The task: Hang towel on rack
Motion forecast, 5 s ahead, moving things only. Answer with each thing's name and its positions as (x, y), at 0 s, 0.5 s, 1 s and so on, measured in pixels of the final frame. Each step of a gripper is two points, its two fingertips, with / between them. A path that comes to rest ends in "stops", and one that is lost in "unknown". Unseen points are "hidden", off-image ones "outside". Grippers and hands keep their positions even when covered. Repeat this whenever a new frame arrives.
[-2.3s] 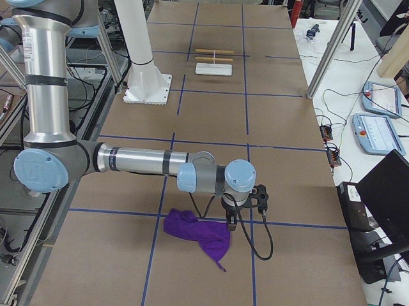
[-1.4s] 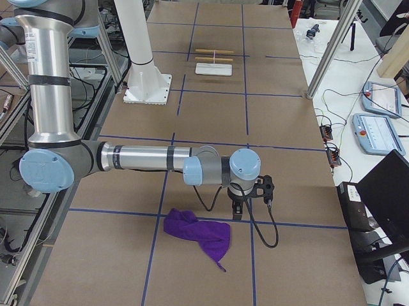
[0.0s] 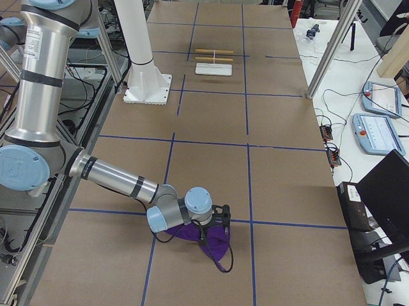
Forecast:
purple towel: (202, 234) (203, 237) (208, 234) (226, 220) (243, 206) (244, 162) (246, 118) (245, 79) (231, 68) (229, 65) (228, 63)
left gripper: (203, 244)/(226, 234) (200, 245)/(224, 238) (203, 241)/(226, 235) (219, 225)/(240, 214) (236, 208)/(254, 193) (239, 161)/(254, 148) (241, 115)/(253, 103) (242, 74)/(251, 63) (229, 65)/(236, 52) (225, 62)/(233, 48) (223, 60)/(230, 46)
right gripper: outside outside outside outside outside outside outside (247, 19)/(251, 16) (236, 42)/(242, 40) (235, 48)/(240, 46) (234, 52)/(239, 50)

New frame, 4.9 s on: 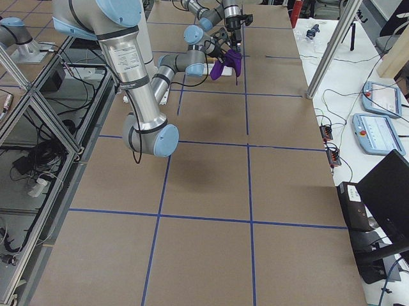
purple towel: (228, 63) (228, 62) (229, 61) (232, 60) (236, 58) (236, 56) (233, 54) (224, 53) (218, 53) (219, 55) (220, 58)
left gripper: (223, 60)/(230, 46) (223, 60)/(230, 45) (221, 62)/(228, 49) (218, 72)/(221, 62) (214, 81)/(215, 76) (216, 99)/(217, 96) (226, 128)/(231, 122) (233, 150)/(239, 145) (238, 165)/(244, 162) stops
right gripper: (234, 52)/(239, 50) (234, 52)/(238, 51) (235, 51)/(238, 49) (236, 45)/(239, 44) (237, 39)/(240, 38) (235, 34)/(238, 33) (229, 33)/(233, 31) (223, 32)/(226, 30) (219, 32)/(221, 30) (221, 32)/(224, 30) (224, 33)/(227, 30)

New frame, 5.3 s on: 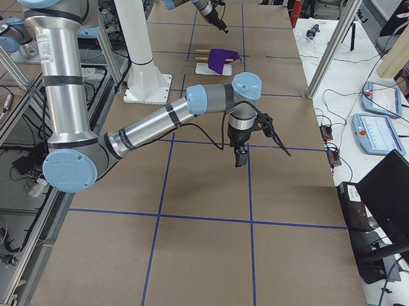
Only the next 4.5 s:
left gripper: (238, 167)/(245, 164) (231, 185)/(235, 183) (223, 204)/(226, 201) (221, 218)/(222, 214) (224, 226)/(225, 223) (226, 233)/(227, 230) (223, 235)/(224, 232) stops
right gripper: (226, 33)/(228, 31) (231, 25)/(233, 23) (236, 18)/(238, 16) (239, 13)/(241, 12) outside outside outside outside outside outside

